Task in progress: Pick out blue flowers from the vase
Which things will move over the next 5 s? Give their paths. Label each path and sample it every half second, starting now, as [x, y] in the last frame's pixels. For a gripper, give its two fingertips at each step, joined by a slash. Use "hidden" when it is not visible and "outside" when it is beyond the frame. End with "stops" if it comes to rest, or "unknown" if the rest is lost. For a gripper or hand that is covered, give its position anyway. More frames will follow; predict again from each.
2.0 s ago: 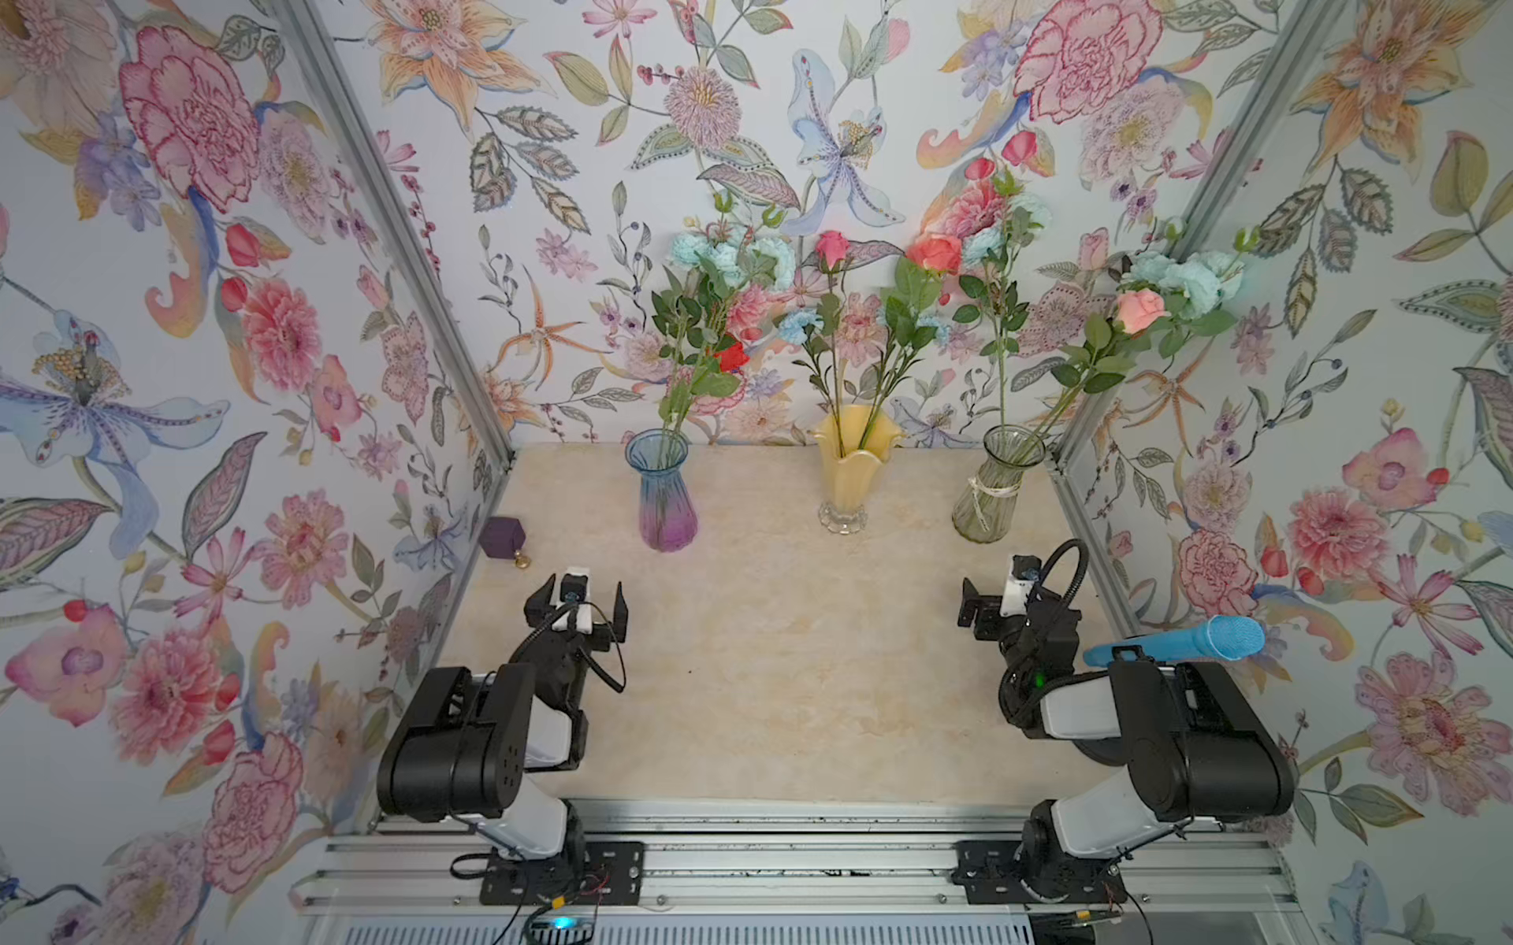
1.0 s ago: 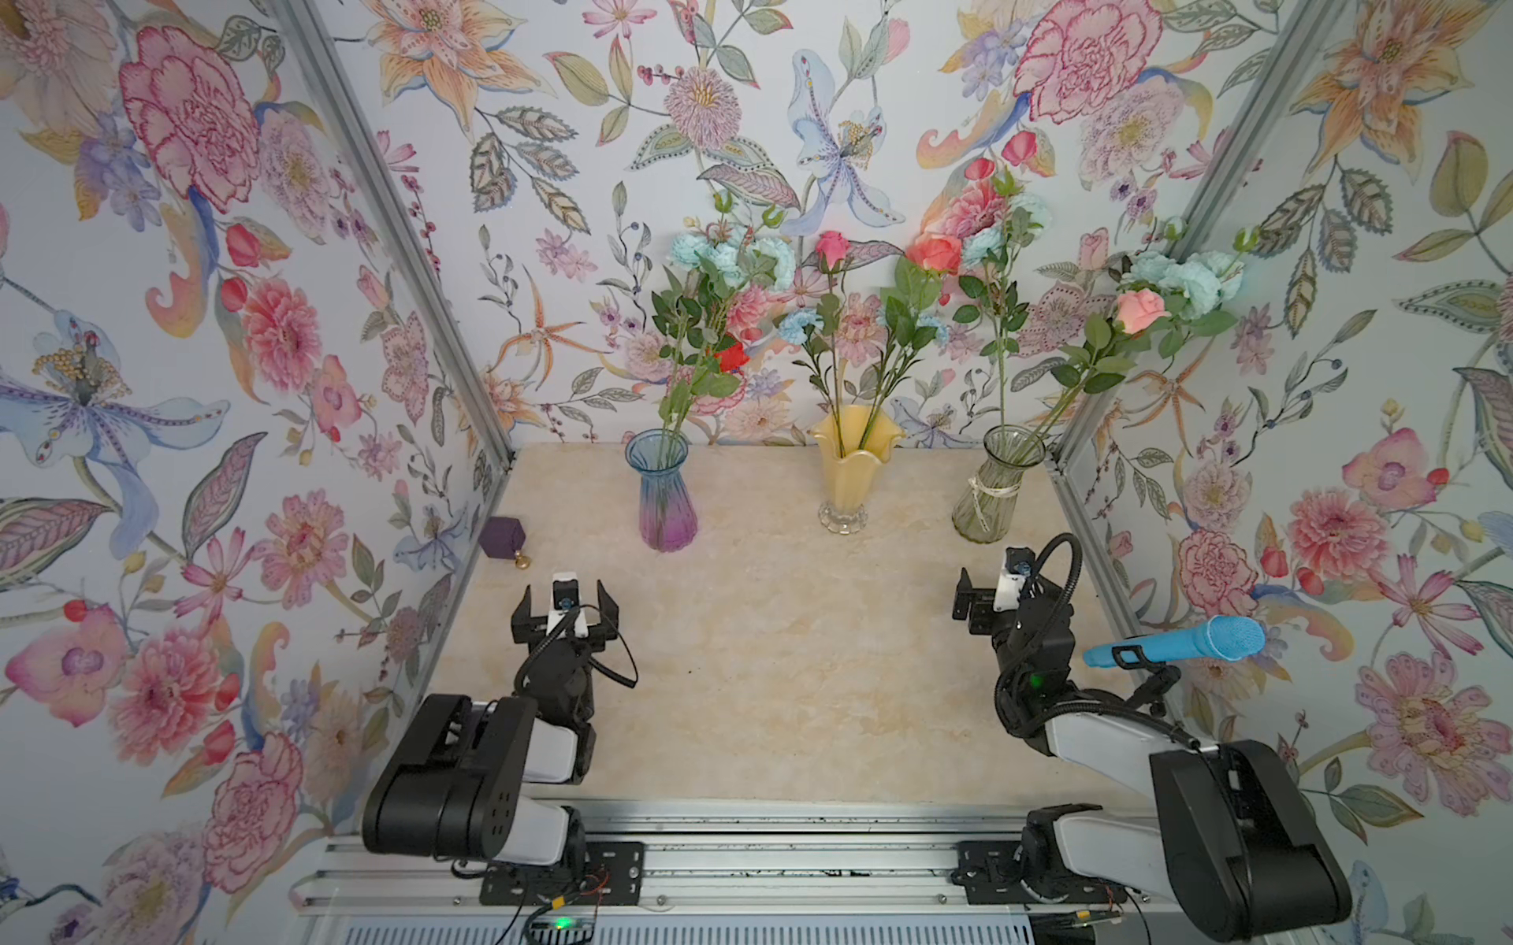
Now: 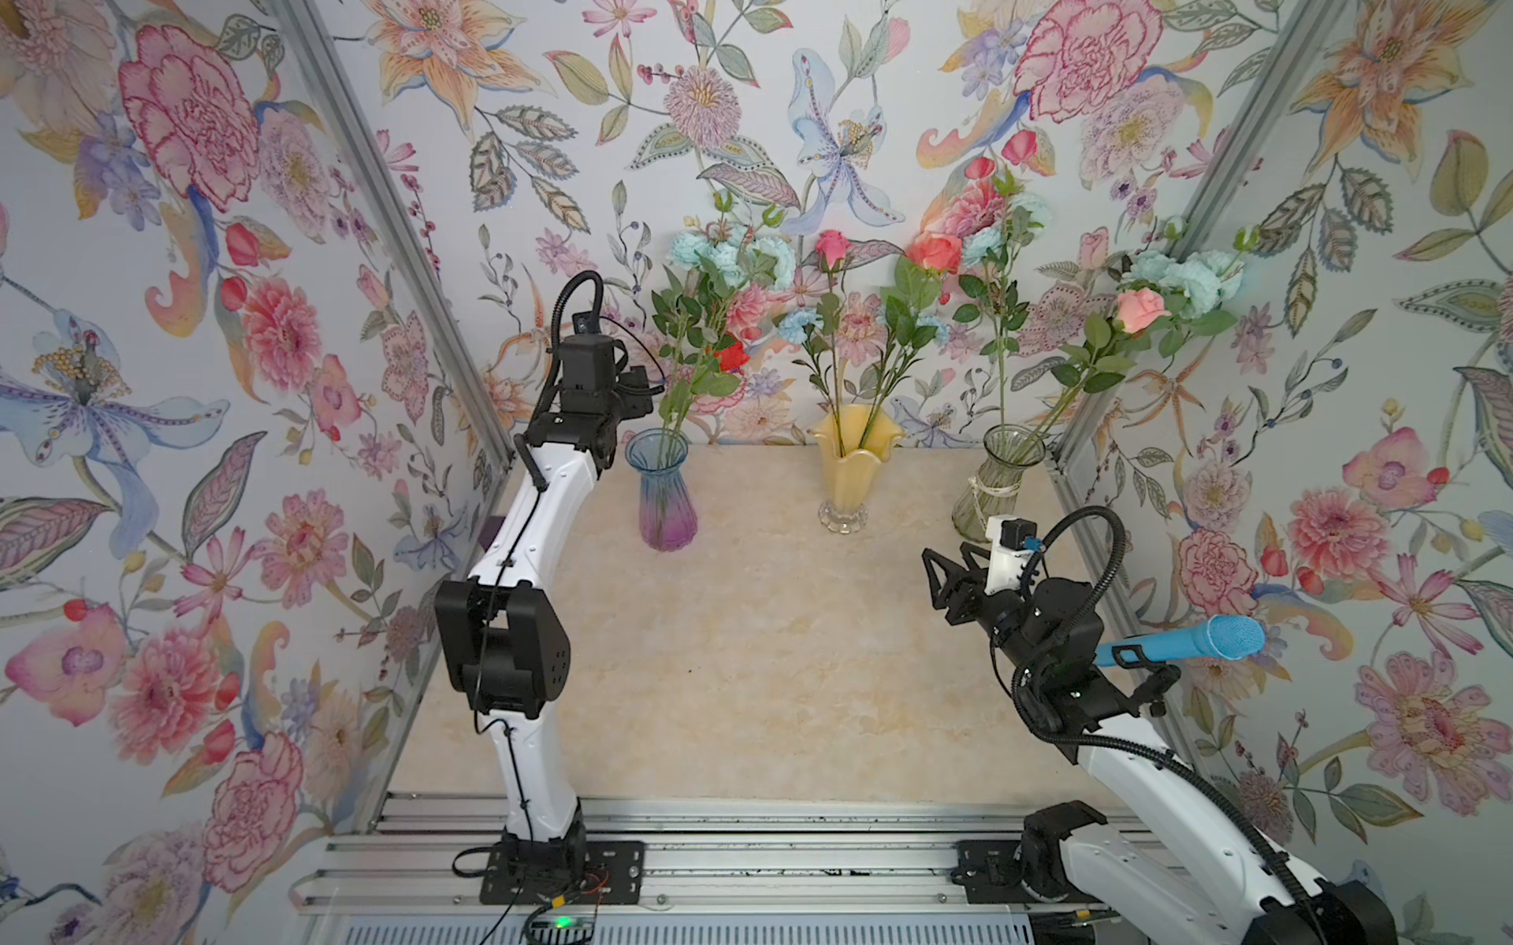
blue-purple glass vase: [662, 491] [663, 494] [664, 498] [665, 499] [666, 500] [670, 502] [675, 505] [680, 507] [677, 509] [675, 510] [691, 512]
blue flower stem with pale bud: [695, 331] [693, 332] [691, 333] [691, 335] [692, 337] [715, 364] [753, 408] [791, 452] [790, 469] [780, 476] [765, 472]
blue flower stem with green bud: [723, 326] [722, 327] [719, 328] [720, 330] [723, 332] [745, 354] [781, 388] [818, 423] [819, 439] [812, 445] [807, 427]
red rose: [704, 397] [704, 399] [702, 401] [703, 402] [704, 404] [719, 423] [742, 455] [766, 487] [760, 503] stops
robot's left gripper: [588, 385]/[635, 378] [613, 423]/[647, 421] [607, 430]/[644, 429] [621, 444]/[652, 445] [629, 463]/[652, 464] [649, 460]/[657, 461] [659, 463]/[666, 463] [663, 474]/[668, 474] [663, 481]/[668, 481] [647, 477]/[652, 477] [663, 477]/[667, 477]

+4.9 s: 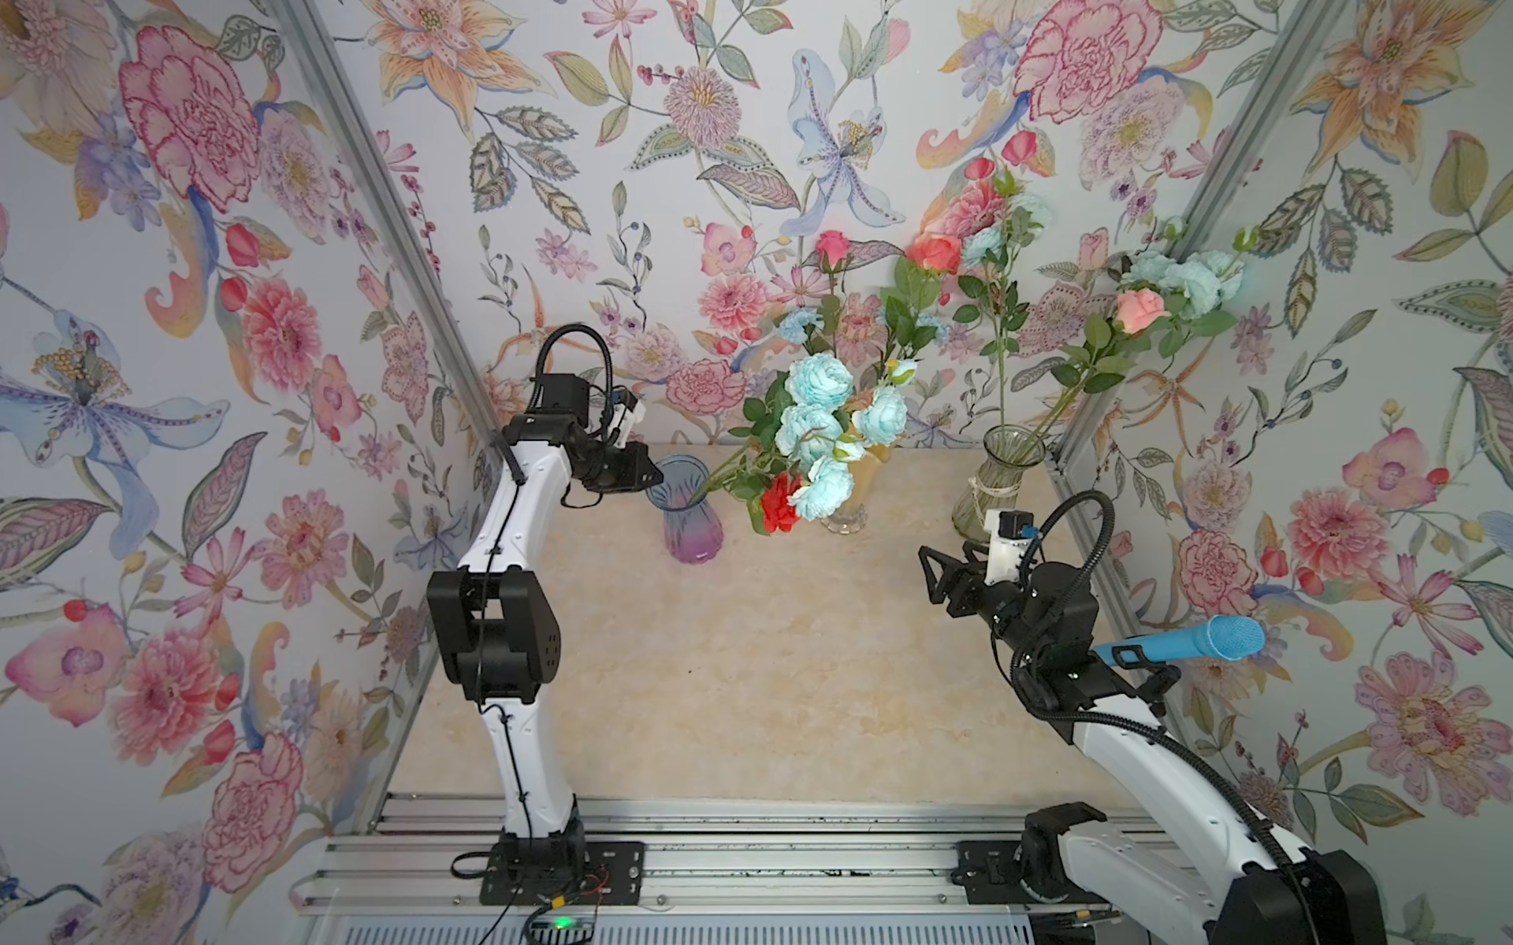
blue-purple glass vase: [686, 510] [714, 517] [733, 536] [757, 552] [771, 586] [773, 573] stops
blue flower stem with pale bud: [778, 468] [716, 490] [804, 529] [861, 559] [889, 591] [914, 545] [895, 543] [902, 523] [906, 521] [902, 513] [863, 484]
blue flower stem with green bud: [804, 425] [819, 436] [870, 513] [924, 518] [946, 541] [950, 508] [934, 491] [929, 483] stops
red rose: [749, 503] [772, 514] [785, 565] [827, 578] [856, 602] [866, 573] [859, 569] stops
robot's left gripper: [658, 477]/[663, 477] [681, 481]/[685, 480] [709, 498]/[714, 498] [740, 530]/[746, 531] [750, 545]/[755, 546] [755, 509]/[773, 511] [736, 497]/[767, 503] [709, 490]/[752, 511] [791, 504]/[821, 533] [812, 511]/[838, 538] [793, 492]/[813, 507]
robot's right gripper: [922, 550]/[963, 546] [921, 548]/[962, 544] [920, 549]/[960, 545] [920, 547]/[960, 543] [921, 548]/[962, 545] [922, 548]/[963, 545] [924, 545]/[965, 542] [937, 554]/[977, 551] [931, 559]/[966, 555] [934, 556]/[969, 552] [953, 577]/[990, 561]

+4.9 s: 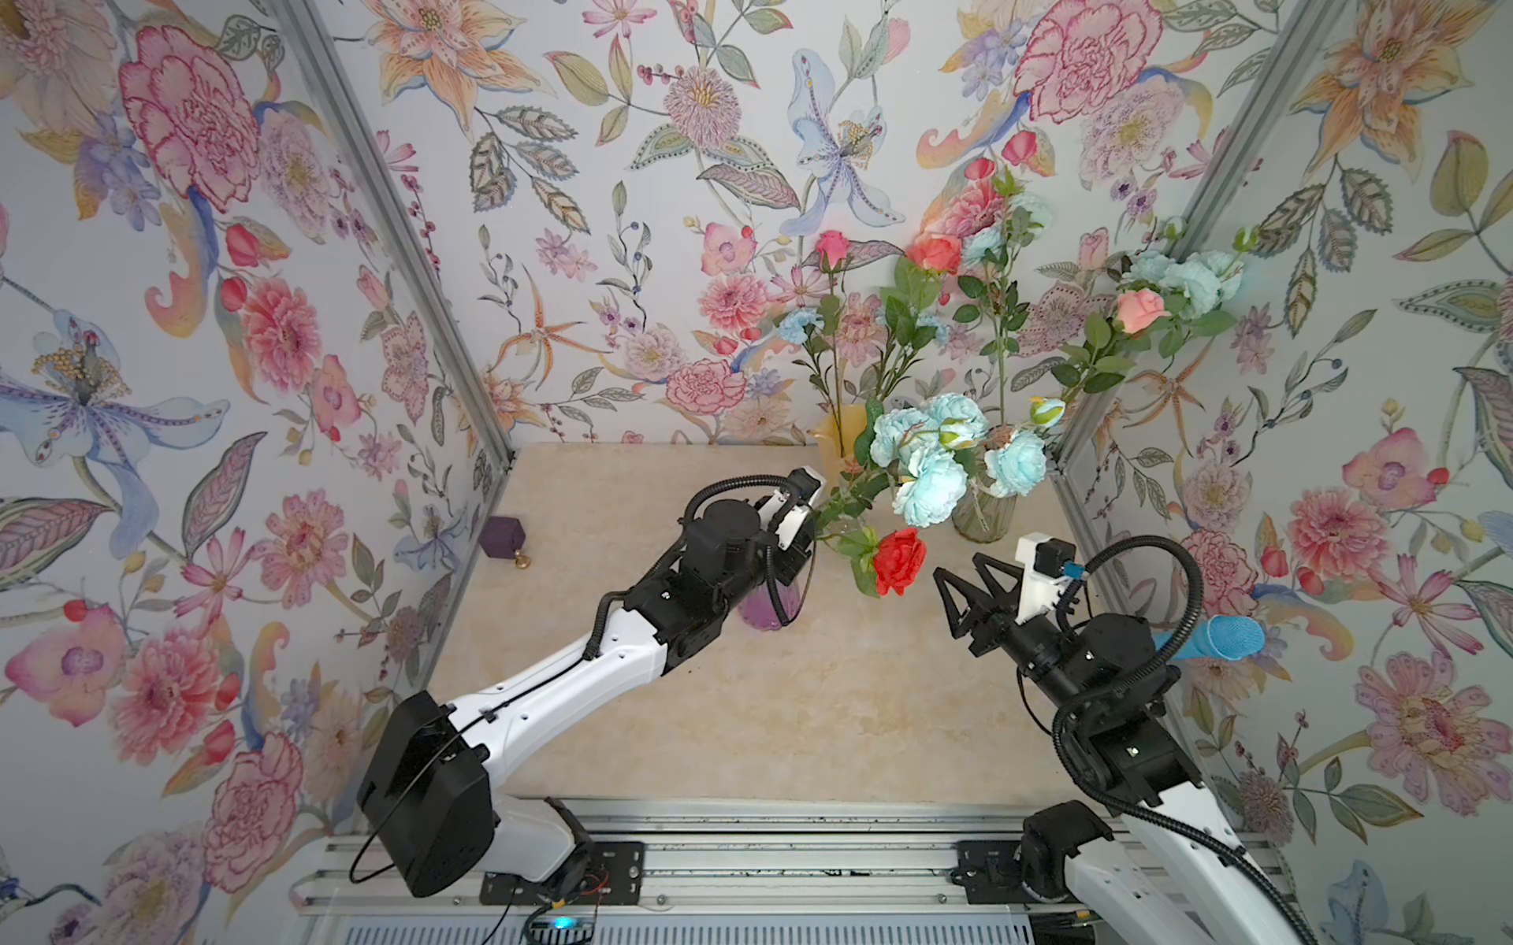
blue flower stem with pale bud: [877, 487] [808, 476] [730, 460] [680, 475] [653, 491] [648, 475] [667, 441] [703, 398] [735, 340] [765, 305] [786, 298]
robot's left gripper: [797, 497]/[817, 513] [756, 483]/[779, 495] [715, 488]/[745, 501] [702, 496]/[739, 512] [688, 497]/[728, 514] [691, 497]/[732, 515] [693, 497]/[735, 515] [692, 500]/[735, 519] [689, 498]/[733, 516] [676, 497]/[734, 517] [714, 490]/[765, 533]
robot's right gripper: [938, 571]/[975, 558] [883, 595]/[910, 569] [769, 560]/[804, 536] [742, 514]/[773, 495] [732, 538]/[762, 512] [715, 522]/[735, 502] [722, 515]/[728, 509] [738, 496]/[741, 494] [763, 404]/[766, 402] [789, 375]/[792, 373] [775, 445]/[776, 443]

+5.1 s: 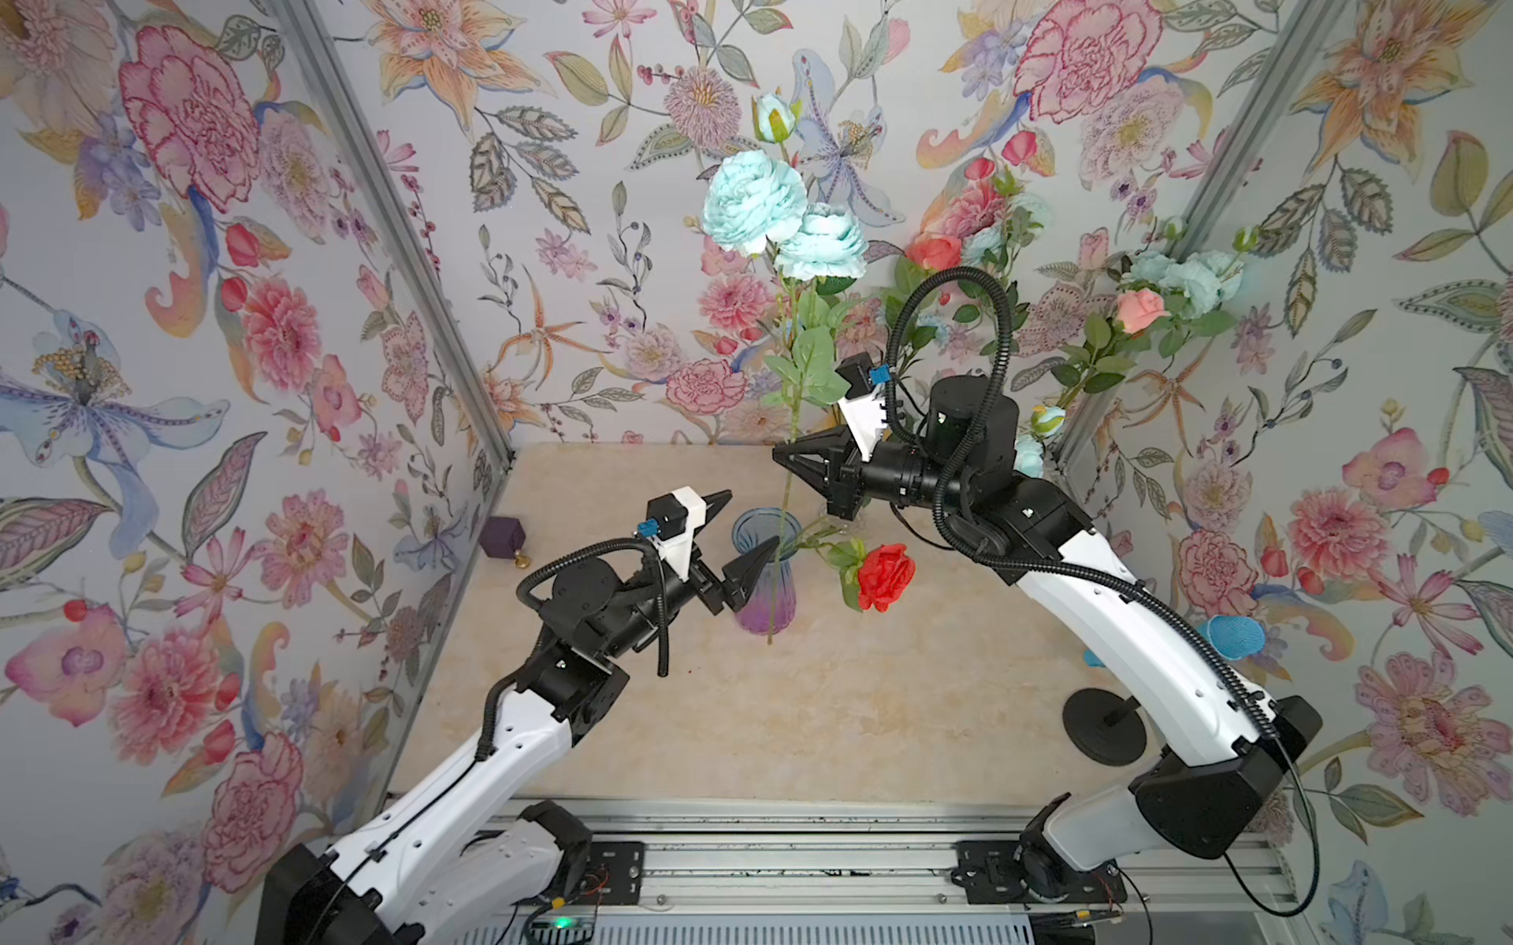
blue flower stem with pale bud: [787, 305] [754, 345] [756, 350] [750, 353] [743, 356] [740, 357] [735, 352] [686, 340] [629, 408] [600, 472] [585, 502]
robot's left gripper: [733, 496]/[778, 540] [767, 515]/[791, 554] [785, 514]/[803, 540] [761, 506]/[789, 538] [766, 515]/[786, 537] [771, 523]/[778, 530] [763, 517]/[765, 519] [686, 468]/[689, 469] [604, 500]/[607, 500] [575, 552]/[578, 553] [549, 586]/[551, 587]
robot's right gripper: [774, 454]/[775, 452] [753, 495]/[753, 492] [755, 493]/[756, 491] [766, 497]/[766, 495] [747, 508]/[748, 506] [749, 503]/[750, 501] [742, 509]/[752, 485] [744, 543]/[772, 490] [753, 540]/[787, 486] [780, 525]/[818, 474] [783, 522]/[820, 472]

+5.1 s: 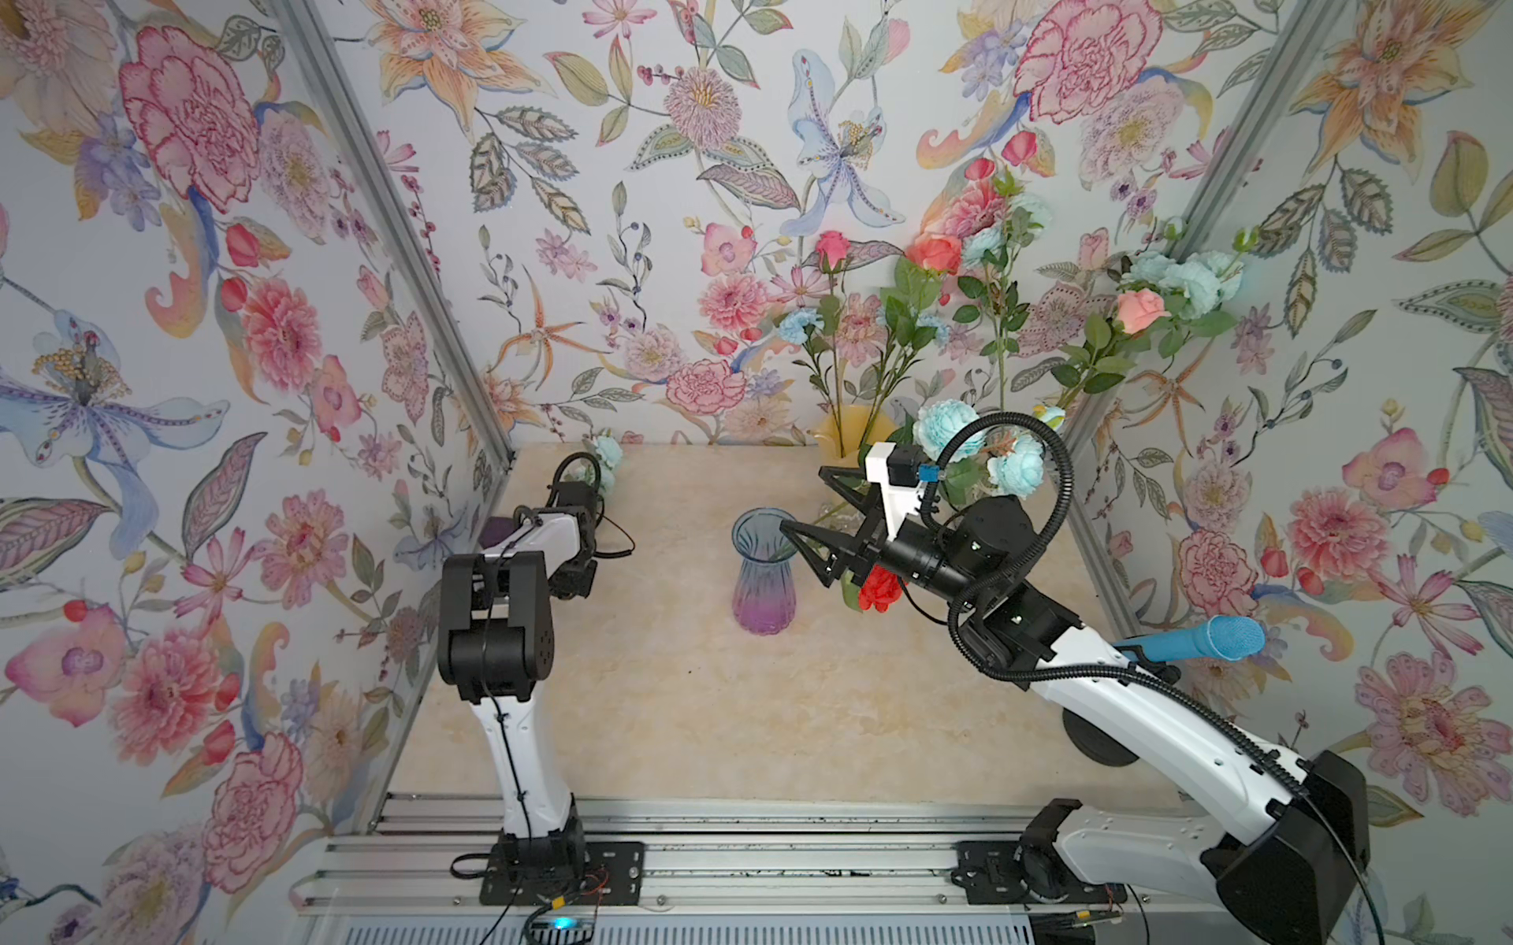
blue flower stem with green bud: [922, 477] [922, 477] [922, 477] [922, 477] [922, 477] [922, 476] [922, 471] [916, 460] [913, 453] [910, 447] [906, 441]
red rose: [853, 572] [853, 572] [853, 572] [853, 572] [853, 572] [854, 572] [856, 572] [825, 588] stops
robot's left gripper: [548, 590]/[551, 591] [542, 582]/[559, 586] [570, 468]/[612, 473] [636, 485]/[684, 490] [694, 472]/[740, 489] [705, 475]/[750, 493] stops
robot's right gripper: [784, 522]/[820, 472] [783, 522]/[819, 472] [788, 523]/[825, 473] [851, 521]/[885, 475] [881, 520]/[906, 497] [870, 517]/[890, 509] [862, 503]/[877, 500] [843, 492]/[857, 489] [834, 493]/[847, 491] [824, 493]/[836, 491] [817, 485]/[832, 482]

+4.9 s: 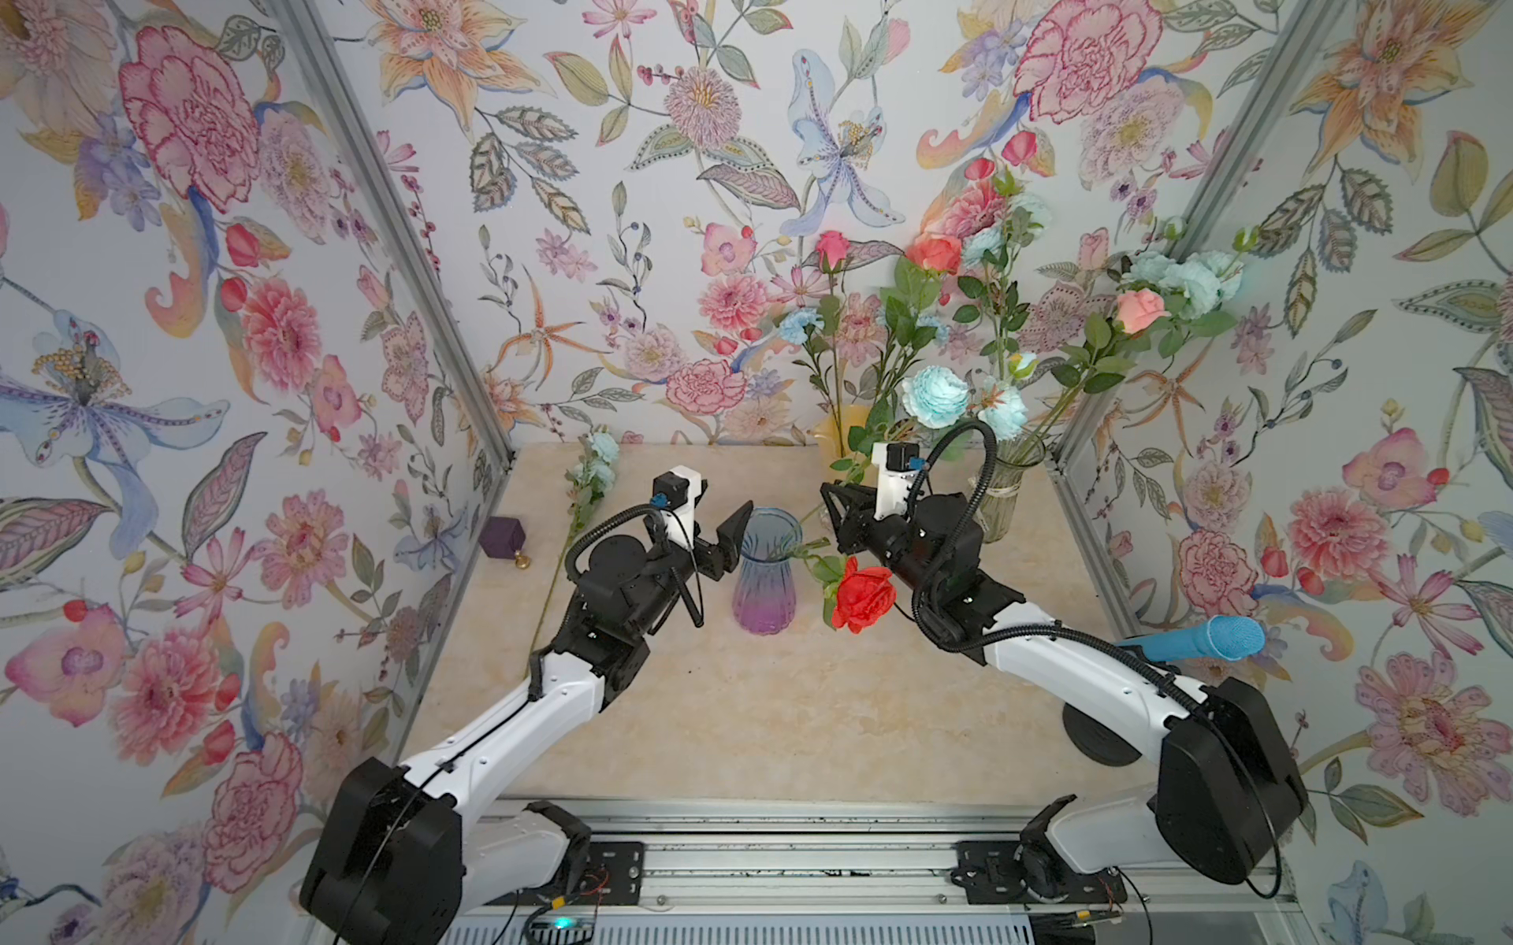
blue flower stem with green bud: [908, 442] [901, 437] [899, 380] [910, 334] [938, 294] [952, 271] [889, 269] [770, 341] [726, 384] [708, 395] [698, 401]
red rose: [837, 584] [825, 591] [795, 592] [763, 590] stops
robot's left gripper: [708, 484]/[752, 505] [708, 484]/[752, 505] [707, 488]/[750, 508] [700, 487]/[744, 506] [683, 488]/[729, 503] [652, 495]/[697, 504] [634, 496]/[680, 508] [666, 487]/[707, 516] [693, 504]/[718, 530] [696, 507]/[711, 524] [701, 509]/[709, 519]
robot's right gripper: [822, 486]/[834, 484] [819, 484]/[824, 483] [819, 448]/[822, 447] [826, 422]/[829, 421] [836, 383]/[839, 382] [837, 347]/[840, 346] [769, 378]/[771, 376] [710, 427]/[712, 426] [695, 486]/[696, 484] [689, 494]/[689, 492] [681, 506]/[682, 504]

